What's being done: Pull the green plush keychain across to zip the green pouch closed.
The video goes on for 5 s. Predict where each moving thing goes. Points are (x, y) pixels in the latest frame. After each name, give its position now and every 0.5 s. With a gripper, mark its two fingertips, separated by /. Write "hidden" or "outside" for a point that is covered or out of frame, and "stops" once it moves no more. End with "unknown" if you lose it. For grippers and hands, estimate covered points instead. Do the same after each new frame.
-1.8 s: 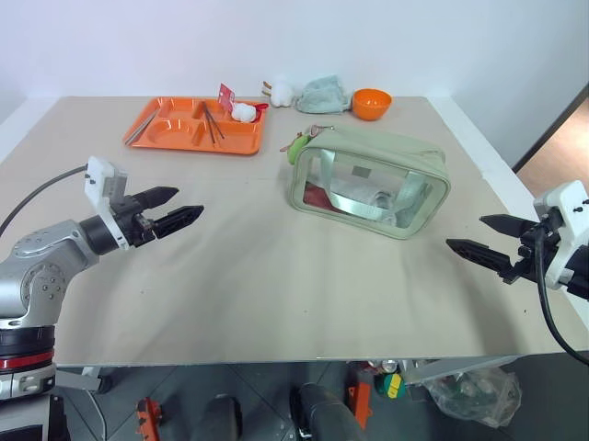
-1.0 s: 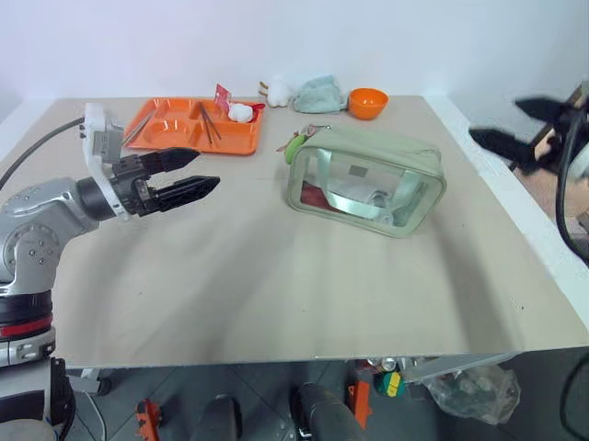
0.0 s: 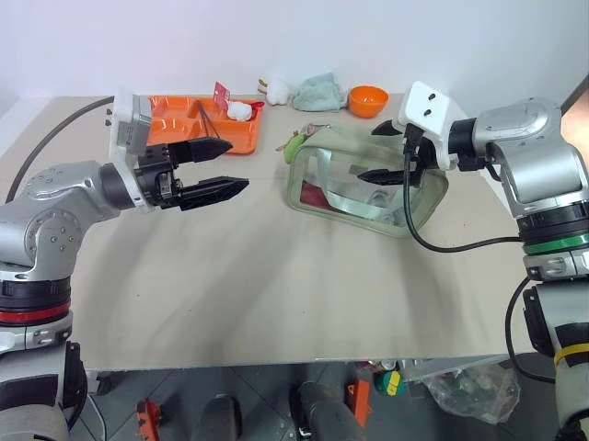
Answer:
green pouch with clear window: (369, 181) (369, 181) (369, 181) (355, 189) (315, 212) (294, 222) (292, 214) (285, 218) (282, 223) stops
green plush keychain: (296, 148) (296, 148) (296, 148) (279, 158) (227, 187) (201, 201) (200, 196) (196, 203) (194, 209) stops
left gripper: (233, 145)/(249, 181) (231, 138)/(249, 172) (228, 130)/(249, 163) (220, 114)/(243, 143) (200, 85)/(225, 109) (193, 74)/(217, 95) (195, 78)/(219, 100) (197, 82)/(220, 102) (199, 87)/(222, 106) (218, 111)/(236, 138) (242, 137)/(253, 172)
right gripper: (371, 133)/(357, 176) (374, 142)/(362, 173) (378, 150)/(366, 170) (366, 161)/(356, 176) (331, 180)/(320, 196) (311, 190)/(300, 208) (308, 186)/(297, 202) (294, 192)/(287, 209) (307, 165)/(302, 196) (354, 166)/(347, 206) (371, 195)/(362, 231)

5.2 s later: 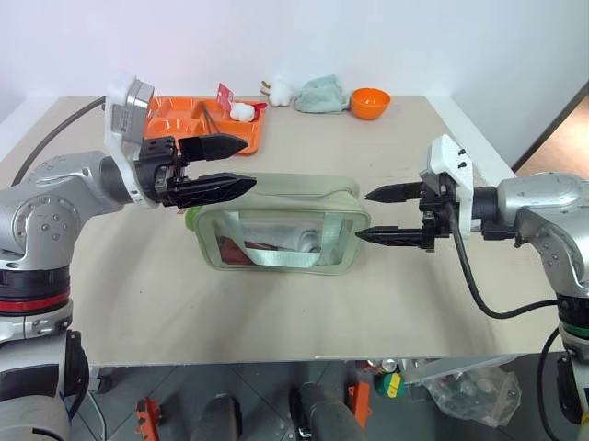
green plush keychain: (194, 209) (194, 209) (195, 209) (197, 209) (197, 208) (197, 206) (215, 141) (257, 183) (247, 185) (237, 181) (237, 181)
left gripper: (248, 144)/(257, 181) (236, 135)/(246, 170) (199, 137)/(213, 156) (193, 175)/(207, 190) (188, 198)/(202, 210) (192, 199)/(197, 206) (210, 127)/(212, 133) (260, 166)/(261, 174) (242, 141)/(255, 182) (172, 96)/(191, 126) (178, 164)/(192, 185)
right gripper: (364, 198)/(354, 233) (361, 210)/(352, 220) (360, 211)/(351, 222) (359, 212)/(350, 223) (359, 213)/(350, 223) (359, 213)/(350, 223) (358, 211)/(349, 222) (358, 212)/(349, 222) (357, 212)/(348, 221) (353, 210)/(344, 220) (352, 210)/(343, 220)

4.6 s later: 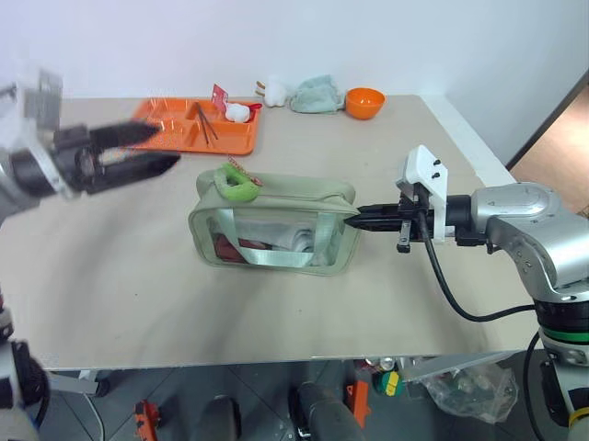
green plush keychain: (237, 181) (237, 181) (236, 180) (236, 177) (237, 174) (237, 171) (237, 169) (237, 169) (236, 167) (239, 156) (244, 140)
left gripper: (161, 128)/(181, 157) (183, 173)/(195, 192) (200, 209)/(206, 218) (200, 206)/(207, 213) (202, 205)/(208, 210) (202, 202)/(210, 208) stops
right gripper: (352, 210)/(343, 220) (351, 210)/(343, 220) (351, 209)/(342, 221) (360, 197)/(348, 217) (376, 154)/(357, 191) (289, 123)/(272, 169) (246, 153)/(236, 208) (242, 155)/(232, 200) (243, 164)/(234, 182) (246, 154)/(238, 167) (250, 134)/(243, 147)

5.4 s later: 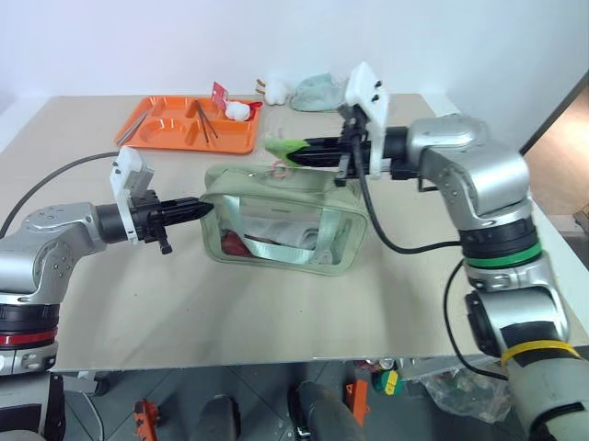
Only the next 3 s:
green plush keychain: (286, 152) (384, 161) (401, 177) (395, 201) (395, 226) (384, 232) (382, 251)
left gripper: (207, 201)/(214, 207) (211, 201)/(218, 207) (211, 204)/(219, 209) (211, 204)/(218, 210) (212, 205)/(219, 210) (210, 202)/(217, 209) (167, 196)/(188, 215)
right gripper: (294, 142)/(285, 156) (393, 152)/(386, 165) (408, 172)/(401, 183) (397, 199)/(393, 208) (396, 226)/(392, 233) (380, 226)/(373, 237) (427, 207)/(410, 241)

